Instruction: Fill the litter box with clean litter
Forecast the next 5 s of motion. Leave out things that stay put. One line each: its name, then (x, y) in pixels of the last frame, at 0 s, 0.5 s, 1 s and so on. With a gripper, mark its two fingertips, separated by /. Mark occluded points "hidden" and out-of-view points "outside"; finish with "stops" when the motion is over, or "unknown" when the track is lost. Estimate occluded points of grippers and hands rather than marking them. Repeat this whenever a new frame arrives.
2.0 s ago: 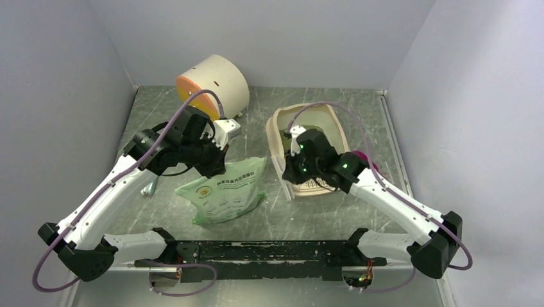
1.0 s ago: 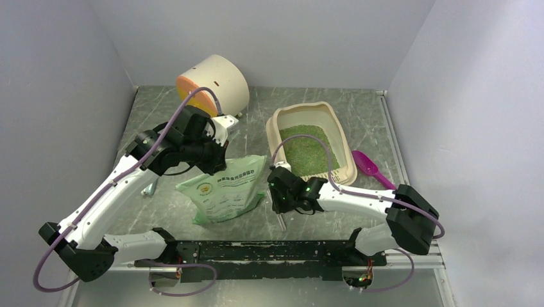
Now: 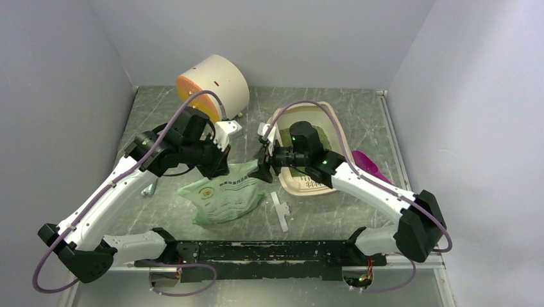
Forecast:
robot's left gripper: (229, 172)/(229, 172) (227, 165)/(233, 175) (232, 173)/(232, 174) (234, 179)/(234, 179) (234, 183)/(234, 184) (234, 186)/(234, 187) (237, 209)/(237, 209) (232, 180)/(233, 181) (236, 174)/(236, 175) (236, 165)/(239, 173) (237, 181)/(237, 182)
robot's right gripper: (248, 173)/(253, 157) (253, 168)/(253, 168) (257, 163)/(257, 163) (261, 161)/(263, 160) (253, 150)/(262, 134) (260, 173)/(269, 156) (265, 189)/(266, 165) (268, 183)/(270, 155) (257, 180)/(258, 159) (257, 176)/(257, 176) (258, 177)/(258, 177)

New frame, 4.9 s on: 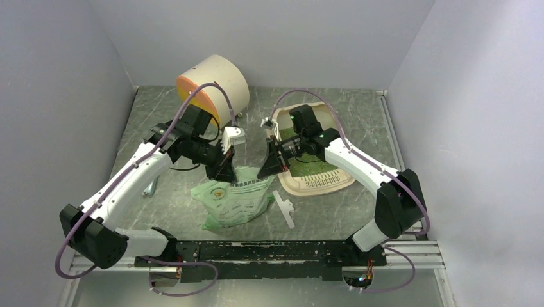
robot's left gripper: (237, 180)/(237, 181) (237, 194)/(237, 194) (237, 194)/(237, 195) (237, 193)/(237, 194) (241, 180)/(241, 185) (246, 186)/(246, 186) (243, 190)/(243, 190) (244, 187)/(244, 187) (244, 188)/(244, 188) (234, 166)/(242, 173) (250, 162)/(256, 188)
robot's right gripper: (257, 177)/(257, 177) (267, 172)/(268, 172) (274, 170)/(277, 165) (268, 179)/(268, 176) (266, 177)/(266, 177) (269, 175)/(269, 175) (281, 173)/(285, 157) (265, 210)/(261, 186) (263, 194)/(261, 186) (265, 186)/(265, 185) (267, 183)/(267, 182)

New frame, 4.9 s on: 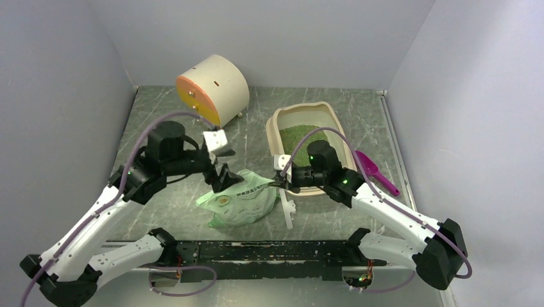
green litter bag: (240, 199) (241, 201) (241, 202) (241, 201) (242, 199) (241, 201) (241, 202) (243, 199) (243, 199) (257, 197) (259, 190)
white bag clip: (287, 209) (287, 209) (287, 209) (287, 209) (287, 209) (287, 209) (287, 209) (289, 209) (289, 209) (304, 208) (304, 208)
robot's left gripper: (237, 154)/(245, 178) (250, 164)/(256, 190) (245, 178)/(249, 197) (248, 196)/(248, 197) (248, 196)/(248, 196) (252, 180)/(254, 188) (253, 179)/(259, 198) (249, 182)/(249, 182) (249, 183)/(249, 183) (257, 179)/(257, 179) (253, 161)/(262, 180)
robot's right gripper: (268, 183)/(268, 183) (267, 182)/(267, 182) (268, 183)/(268, 183) (270, 186)/(270, 178) (264, 183)/(264, 178) (263, 180)/(263, 180) (266, 179)/(266, 178) (269, 179)/(269, 176) (261, 178)/(261, 177) (274, 179)/(274, 178) (279, 169)/(279, 168)

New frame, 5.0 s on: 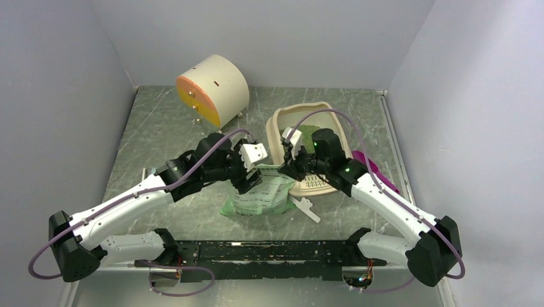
white bag clip: (304, 208) (304, 208) (304, 208) (304, 208) (304, 208) (302, 206) (301, 203) (319, 201) (321, 173) (308, 152) (304, 147)
robot's left gripper: (253, 161)/(262, 180) (249, 156)/(260, 178) (243, 150)/(257, 174) (245, 153)/(258, 176) (245, 154)/(258, 178) (247, 157)/(258, 181) (248, 158)/(258, 182) (250, 159)/(260, 183) (260, 150)/(275, 169) (275, 135)/(293, 132) (285, 135)/(296, 128)
robot's right gripper: (278, 169)/(279, 168) (279, 161)/(290, 148) (313, 180)/(329, 187) (306, 200)/(321, 207) (303, 201)/(316, 205) (307, 201)/(309, 202) (308, 197)/(309, 197) (322, 194)/(323, 194) (335, 167)/(335, 168) (313, 140)/(313, 140) (308, 137)/(309, 137)

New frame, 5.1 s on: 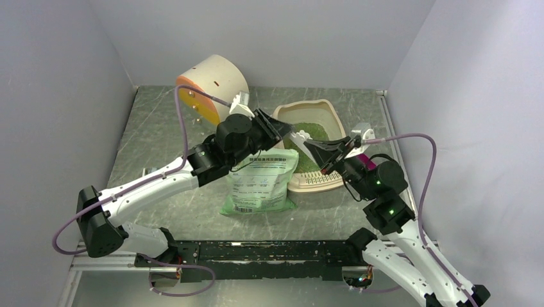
white bag clip: (303, 146) (289, 152) (276, 150) (276, 151) (279, 147) (285, 136) (284, 131) (281, 136) (277, 142) (275, 145) (275, 147)
robot's left gripper: (289, 130)/(293, 128) (276, 129)/(280, 128) (267, 125)/(271, 125) (267, 126)/(271, 125) (259, 128)/(277, 124) (237, 122)/(258, 137) (253, 145)/(259, 168) (256, 158)/(258, 172) (257, 170)/(257, 170) stops
robot's right gripper: (306, 140)/(306, 139) (297, 134)/(316, 122) (278, 150)/(293, 136) (276, 148)/(285, 138) (279, 143)/(280, 142) (294, 132)/(295, 132) (290, 129)/(290, 128) (288, 135)/(288, 134) (283, 136)/(283, 135) (286, 137)/(286, 136) (284, 144)/(284, 143)

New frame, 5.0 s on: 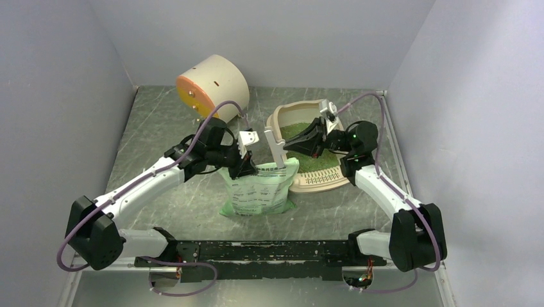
white bag clip: (275, 147) (274, 147) (273, 147) (273, 145) (274, 149) (276, 157) (276, 163) (275, 161) (277, 164) stops
robot's left gripper: (258, 171)/(258, 172) (259, 168)/(259, 168) (259, 169)/(259, 169) (259, 169)/(259, 169) (259, 168)/(259, 168) (260, 167)/(260, 168) (260, 167)/(260, 168) (259, 166)/(260, 168) (247, 161)/(251, 171) (249, 166)/(249, 167) (251, 162)/(251, 162)
robot's right gripper: (284, 144)/(284, 143) (281, 145)/(281, 145) (280, 141)/(280, 140) (280, 143)/(280, 143) (276, 153)/(276, 153) (282, 155)/(282, 154) (281, 162)/(282, 156) (278, 160)/(279, 159) (280, 161)/(280, 160) (280, 163)/(281, 162) (277, 167)/(277, 164)

